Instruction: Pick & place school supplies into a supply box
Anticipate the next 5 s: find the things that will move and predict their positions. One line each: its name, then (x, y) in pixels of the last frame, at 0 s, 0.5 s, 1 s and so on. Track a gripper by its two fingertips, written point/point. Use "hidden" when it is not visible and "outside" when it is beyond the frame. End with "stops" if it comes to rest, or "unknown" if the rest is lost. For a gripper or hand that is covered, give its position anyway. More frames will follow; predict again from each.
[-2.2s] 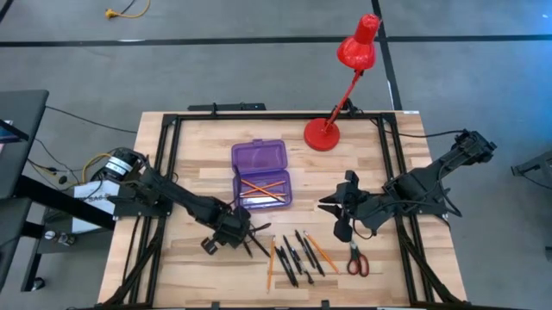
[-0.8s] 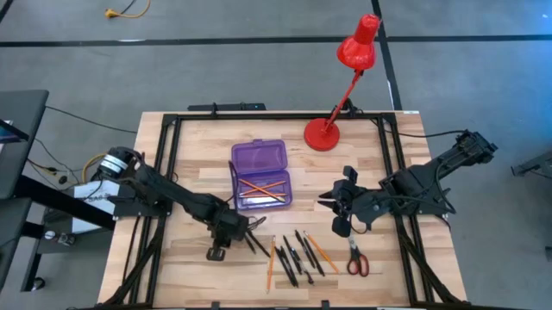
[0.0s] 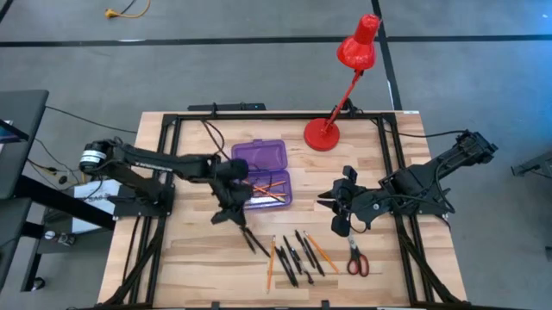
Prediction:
orange pencil: (235, 210) (248, 195) (254, 190) (259, 188) (263, 192) (265, 196) stops
robot's left gripper: (245, 225)/(245, 225) (257, 190)/(257, 190) (269, 177)/(269, 177) (271, 175)/(271, 176) (271, 174)/(271, 176) (264, 177)/(264, 180) (245, 176)/(245, 179) (235, 185)/(235, 189) stops
robot's right gripper: (318, 202)/(319, 198) (316, 198)/(317, 195) (316, 198)/(317, 194) (316, 198)/(317, 195) (316, 198)/(317, 194) (323, 214)/(324, 211) (313, 238)/(315, 235) (312, 247)/(316, 242) (316, 248)/(320, 241) (318, 244)/(322, 239) (325, 238)/(328, 235)

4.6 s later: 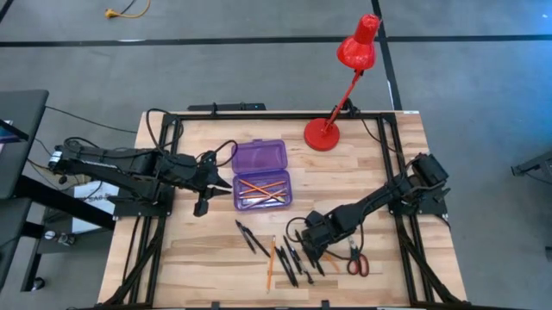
orange pencil: (323, 252) (324, 251) (324, 233) (313, 221) (296, 208) (277, 193) (245, 238) (237, 253) stops
robot's left gripper: (232, 188)/(231, 192) (232, 187)/(232, 191) (232, 187)/(232, 191) (232, 187)/(232, 191) (232, 187)/(232, 191) (232, 186)/(232, 190) (232, 186)/(232, 190) (214, 196)/(215, 200) (227, 218)/(227, 221) (234, 240)/(234, 244) (238, 237)/(240, 245)
robot's right gripper: (320, 242)/(324, 238) (325, 238)/(328, 235) (322, 233)/(322, 233) (302, 225)/(302, 225) (290, 204)/(290, 204) (272, 185)/(272, 185) (264, 176)/(264, 176) (276, 169)/(276, 169) (290, 186)/(290, 185) (303, 193)/(302, 182) (305, 197)/(305, 185)

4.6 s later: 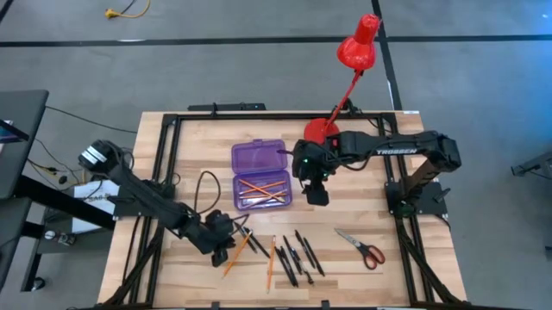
orange pencil: (237, 254) (237, 254) (237, 254) (237, 254) (239, 255) (240, 257) (245, 241) (251, 219) (261, 177) (262, 179) (260, 184)
robot's left gripper: (235, 242)/(236, 245) (239, 237)/(241, 245) (239, 238)/(241, 246) (245, 244)/(246, 252) (241, 242)/(243, 247) (242, 245)/(242, 246) (238, 240)/(238, 240) (248, 208)/(249, 208) (269, 166)/(269, 166) (268, 175)/(268, 176) (267, 177)/(268, 179)
robot's right gripper: (303, 194)/(302, 183) (306, 197)/(306, 185) (312, 198)/(313, 186) (310, 200)/(311, 188) (309, 200)/(310, 188) (310, 201)/(311, 190) (315, 200)/(316, 189) (322, 202)/(323, 191) (321, 211)/(324, 200) (320, 208)/(323, 197) (319, 206)/(322, 195)

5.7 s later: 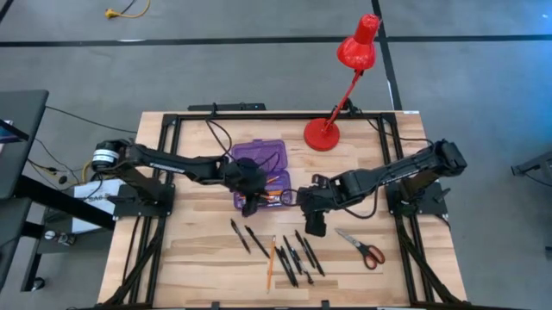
robot's left gripper: (269, 196)/(269, 201) (237, 201)/(236, 207) (222, 195)/(220, 201) (217, 189)/(216, 196) (217, 189)/(216, 196) (221, 187)/(220, 194) stops
robot's right gripper: (304, 215)/(306, 204) (279, 239)/(279, 227) (264, 245)/(269, 237) (273, 238)/(279, 234) (301, 247)/(307, 243) (311, 252)/(316, 248) (313, 256)/(320, 250) (313, 254)/(319, 248) (312, 255)/(318, 250) stops

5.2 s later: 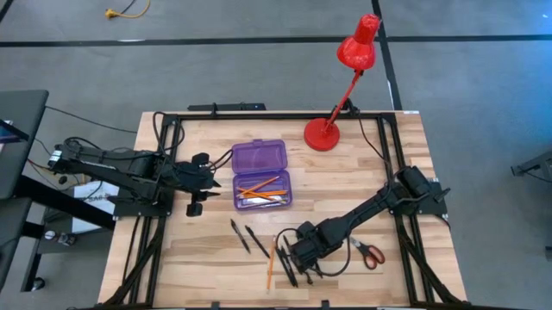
black pen: (313, 258) (317, 257) (320, 255) (313, 247) (295, 219) (279, 185) (274, 180) (275, 189) stops
robot's left gripper: (221, 187)/(220, 194) (218, 204)/(216, 210) (223, 214)/(221, 220) (223, 216)/(221, 222) (223, 216)/(222, 221) (228, 213)/(227, 219) (229, 213)/(228, 219) (230, 216)/(229, 222) (240, 229)/(237, 234) (239, 232)/(236, 237) (235, 237)/(235, 237)
robot's right gripper: (311, 257)/(317, 252) (319, 251)/(322, 249) (320, 250)/(320, 250) (313, 245)/(313, 245) (292, 223)/(292, 223) (274, 173)/(274, 173) (268, 178)/(269, 177) (268, 185)/(271, 177) (289, 192)/(292, 182) (312, 199)/(316, 189) (328, 207)/(332, 198)

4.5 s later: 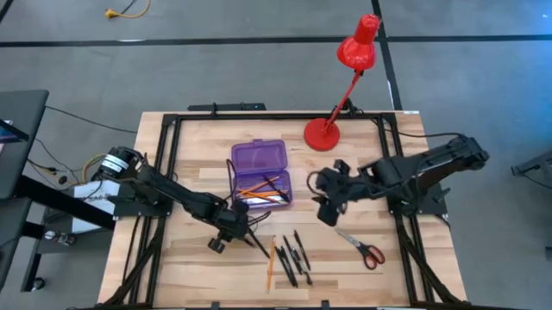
black pen: (239, 235) (238, 238) (239, 239) (248, 222) (259, 186) stops
black pen: (258, 242) (263, 234) (267, 228) stops
robot's left gripper: (239, 232)/(236, 237) (235, 237)/(235, 237) (235, 240)/(234, 240) (246, 226)/(246, 226) (254, 186)/(254, 187) (253, 184)/(252, 191) (244, 184)/(243, 192) (224, 177)/(223, 186) (231, 179)/(231, 188) stops
robot's right gripper: (312, 199)/(316, 189) (328, 207)/(332, 198) (330, 207)/(334, 199) (331, 206)/(335, 198) (329, 207)/(333, 199) (326, 208)/(330, 201) (310, 244)/(313, 237) (351, 254)/(356, 248) (373, 258)/(379, 253) stops

